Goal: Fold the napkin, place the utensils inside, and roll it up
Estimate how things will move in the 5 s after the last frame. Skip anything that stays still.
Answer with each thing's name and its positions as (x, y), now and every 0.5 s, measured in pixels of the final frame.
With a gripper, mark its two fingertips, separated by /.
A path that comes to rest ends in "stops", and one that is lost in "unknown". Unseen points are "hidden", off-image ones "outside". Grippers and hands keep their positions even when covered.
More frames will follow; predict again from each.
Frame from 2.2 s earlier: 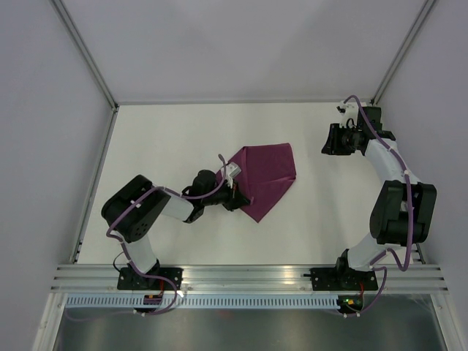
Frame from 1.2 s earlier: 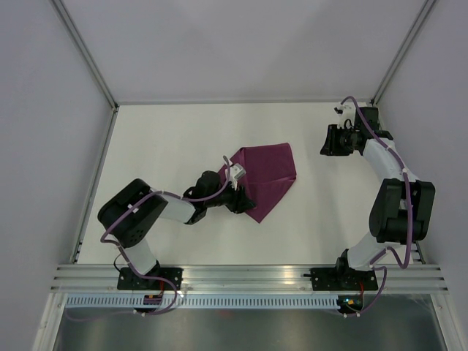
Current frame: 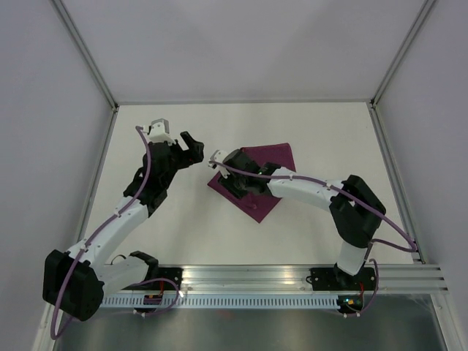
maroon cloth napkin: (258, 178) (258, 178) (258, 178) (257, 178) (260, 177) (261, 175) (262, 174) (262, 174) (262, 174) (269, 181) (278, 188)
robot's left gripper: (181, 150)/(202, 144) (175, 147)/(197, 141) (178, 148)/(199, 142) (179, 148)/(200, 142) (180, 147)/(200, 142) (181, 146)/(201, 141) (185, 154)/(205, 151) (193, 155)/(212, 156) (195, 151)/(216, 156) (207, 154)/(227, 164) (247, 184)/(257, 204)
robot's right gripper: (234, 190)/(240, 182) (233, 200)/(241, 189) (233, 204)/(240, 194) (233, 205)/(238, 197) (243, 202)/(246, 195) (251, 205)/(251, 197) (259, 205)/(258, 198) (262, 202)/(261, 200) (263, 202)/(263, 200) (267, 203)/(267, 201) (274, 211)/(274, 210)

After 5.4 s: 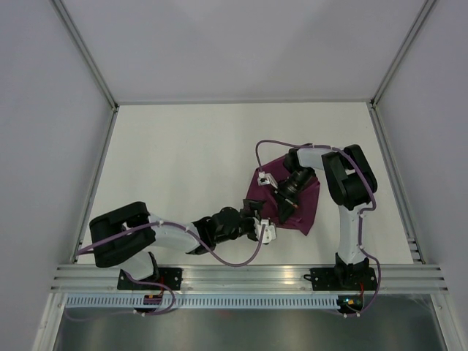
maroon cloth napkin: (285, 195) (285, 195) (285, 195) (285, 195) (286, 195) (293, 195) (301, 194) (302, 192) (303, 190) (302, 189) (298, 185)
robot's left gripper: (267, 202)/(271, 223) (274, 224)/(273, 242) (275, 216)/(275, 232) (278, 221)/(277, 230) (280, 213)/(279, 228) (280, 222)/(280, 226) (282, 220)/(282, 221) (283, 219)/(283, 219) (284, 217)/(284, 217) (284, 216)/(284, 216) (288, 214)/(288, 214)
robot's right gripper: (280, 222)/(280, 222) (282, 223)/(282, 223) (282, 223)/(282, 223) (282, 223)/(282, 223) (283, 223)/(283, 223) (284, 223)/(284, 223) (286, 221)/(286, 218) (293, 200)/(295, 194) (321, 186)/(327, 183) (325, 197)/(333, 193) (323, 186)/(331, 183)

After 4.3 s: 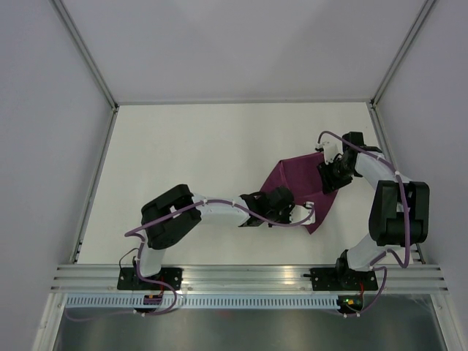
maroon cloth napkin: (303, 189) (301, 187) (291, 182) (280, 186) (276, 188) stops
robot's left gripper: (284, 216)/(284, 216) (285, 215)/(285, 215) (290, 212)/(290, 212) (281, 216)/(281, 216) (274, 218)/(274, 218) (272, 218)/(272, 218) (272, 219)/(272, 219) (272, 218)/(272, 218) (271, 218)/(271, 218) (270, 218)/(270, 218) (270, 214)/(272, 216)
robot's right gripper: (325, 191)/(332, 188) (324, 193)/(332, 189) (313, 173)/(321, 170) (304, 160)/(313, 157) (318, 158)/(326, 154) (312, 207)/(315, 192) (289, 215)/(291, 197) (279, 223)/(278, 205) (277, 224)/(276, 207) (274, 216)/(274, 213) (275, 215)/(275, 213)

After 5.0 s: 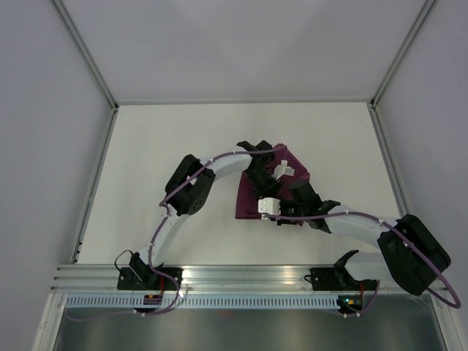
maroon cloth napkin: (273, 188) (277, 183) (278, 181) (279, 183) (281, 184) (281, 184) (281, 184) (284, 183) (288, 183) (286, 184) (279, 187)
robot's left gripper: (270, 213)/(272, 215) (257, 187)/(260, 188) (252, 171)/(257, 175) (249, 141)/(268, 158) (264, 178)/(272, 200) (272, 199)/(273, 221) (277, 205)/(277, 216) (279, 210)/(279, 213) (283, 209)/(283, 211) (282, 210)/(282, 210) (274, 212)/(274, 212)
robot's right gripper: (275, 215)/(275, 213) (279, 210)/(280, 208) (281, 207)/(281, 205) (282, 210)/(282, 209) (282, 210)/(282, 209) (281, 210)/(281, 210) (282, 210)/(282, 210) (282, 209)/(282, 209) (286, 206)/(287, 202) (309, 175)/(314, 170) (310, 177)/(316, 173)

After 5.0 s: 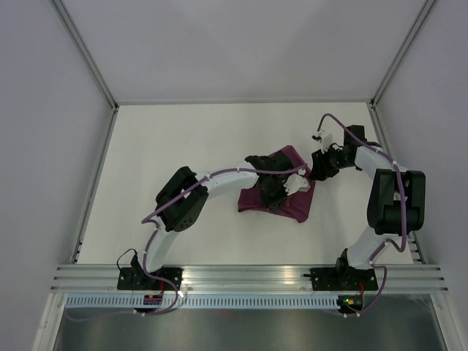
maroon cloth napkin: (279, 187) (269, 185) (265, 186) (264, 187) (264, 187) (264, 187) (262, 187) (260, 188) (262, 188) (265, 190) (269, 193)
robot's left gripper: (274, 212)/(274, 212) (265, 211)/(265, 211) (263, 213)/(263, 213) (264, 214)/(264, 214) (264, 215)/(264, 215) (264, 215)/(264, 215) (262, 214)/(264, 215) (258, 198)/(261, 199) (240, 170)/(243, 171) (249, 168)/(256, 174) (256, 194)/(261, 204)
robot's right gripper: (310, 177)/(316, 173) (300, 172)/(305, 167) (296, 190)/(299, 181) (275, 214)/(276, 201) (267, 220)/(267, 208) (268, 218)/(268, 207) (267, 213)/(267, 211) (267, 212)/(267, 210) (269, 211)/(269, 210) (272, 218)/(272, 217) (273, 219)/(273, 219)

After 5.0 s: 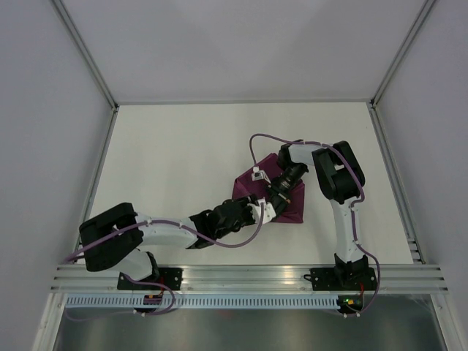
robot's left gripper: (256, 197)/(261, 207) (259, 211)/(261, 222) (264, 216)/(265, 225) (268, 218)/(268, 221) (271, 220)/(271, 220) (272, 217)/(272, 217) (270, 216)/(270, 216) (266, 217)/(266, 217) stops
robot's right gripper: (273, 219)/(273, 219) (273, 219)/(273, 218) (273, 219)/(273, 218) (273, 219)/(273, 218) (276, 219)/(276, 218) (276, 211)/(277, 208) (302, 172)/(304, 168) (294, 201)/(295, 193) (272, 216)/(271, 204) (271, 222)/(269, 212) (270, 218)/(269, 215)

